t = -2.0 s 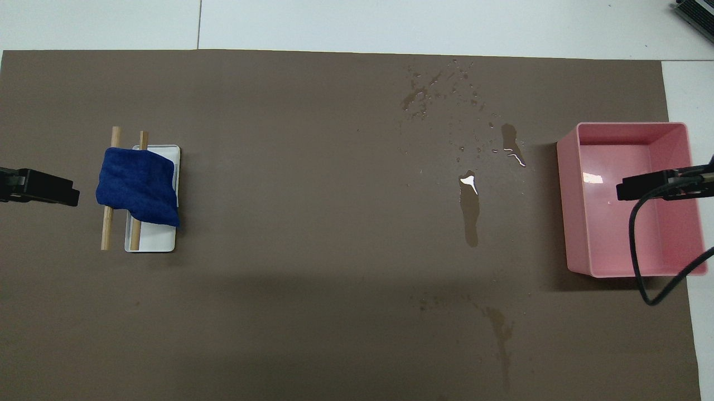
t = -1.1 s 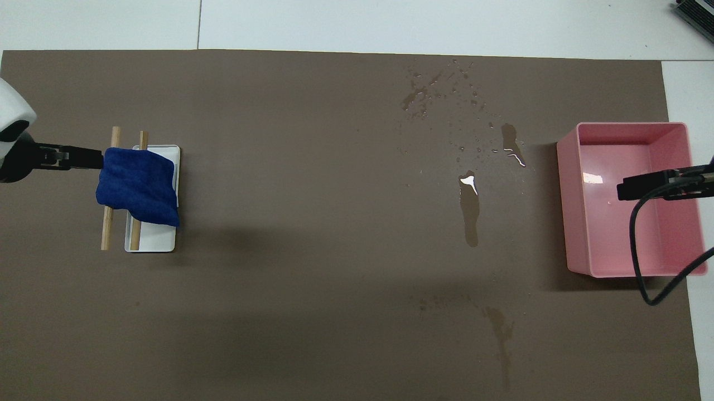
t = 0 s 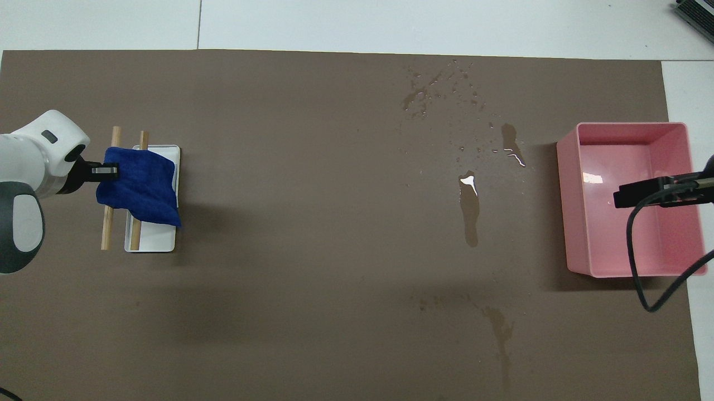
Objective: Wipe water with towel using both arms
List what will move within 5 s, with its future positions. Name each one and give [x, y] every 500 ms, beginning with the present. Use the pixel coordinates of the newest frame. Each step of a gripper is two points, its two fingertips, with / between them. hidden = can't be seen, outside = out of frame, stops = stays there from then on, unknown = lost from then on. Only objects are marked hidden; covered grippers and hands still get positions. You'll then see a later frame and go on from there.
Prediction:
blue towel: [138, 185] [137, 181] [130, 176] [246, 186] [335, 190] [388, 200] [417, 206] [418, 203] [415, 203] [448, 207] [472, 220]
robot's left gripper: [114, 172]/[101, 173] [107, 170]/[103, 171] [115, 160]/[111, 161] [227, 160]/[225, 164] [320, 157]/[320, 162] [379, 173]/[380, 178] [409, 198]/[411, 203] [410, 188]/[411, 193] [382, 154]/[393, 191] [295, 111]/[292, 167] [227, 147]/[183, 173]
robot's right gripper: [684, 195]/[620, 200] [675, 201]/[611, 205] [630, 203]/[573, 193] [561, 205]/[522, 166] [485, 217]/[465, 162] [439, 229]/[422, 177] [439, 220]/[424, 167] [419, 206]/[412, 183] [416, 199]/[413, 190] [457, 217]/[451, 211] [477, 228]/[470, 225]

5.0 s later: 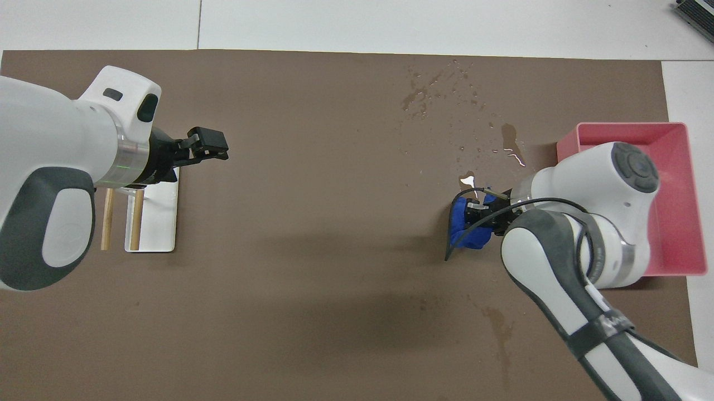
blue towel: [472, 222] [466, 218] [475, 196] [469, 175] [468, 173] [468, 169] [494, 171] [566, 181] [628, 184] [645, 196] [637, 214]
robot's left gripper: [222, 151]/[176, 173] [133, 182]/[76, 178] [125, 185]/[67, 179] [101, 195]/[39, 189] [100, 198]/[38, 192] stops
robot's right gripper: [475, 228]/[468, 226] [466, 229]/[459, 227] [473, 205]/[466, 204] [467, 183]/[461, 182] [467, 181]/[461, 180] [466, 177]/[460, 175] [498, 175]/[492, 174] [567, 192]/[558, 192] [657, 195]/[648, 196] [663, 201]/[655, 203] [653, 221]/[646, 223]

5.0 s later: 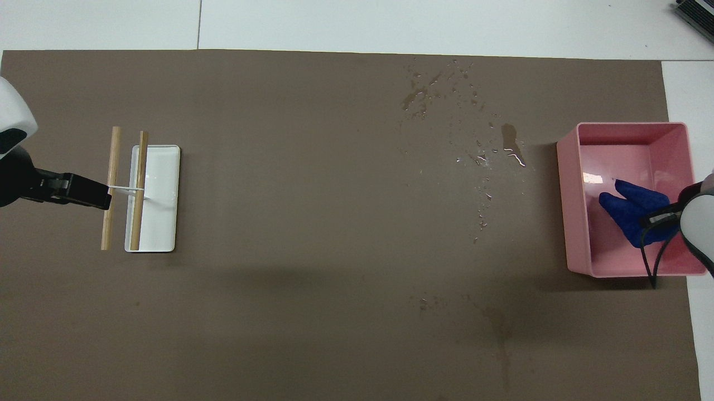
blue towel: [638, 213] [620, 231] stops
robot's right gripper: [652, 220]/[646, 222] [665, 220]/[641, 227] [687, 207]/[645, 221] [677, 188]/[623, 201] [669, 187]/[610, 198] [643, 185]/[581, 197] [642, 184]/[582, 194] [644, 184]/[584, 194] [662, 184]/[602, 191] [662, 184]/[601, 191] [656, 187]/[594, 189]

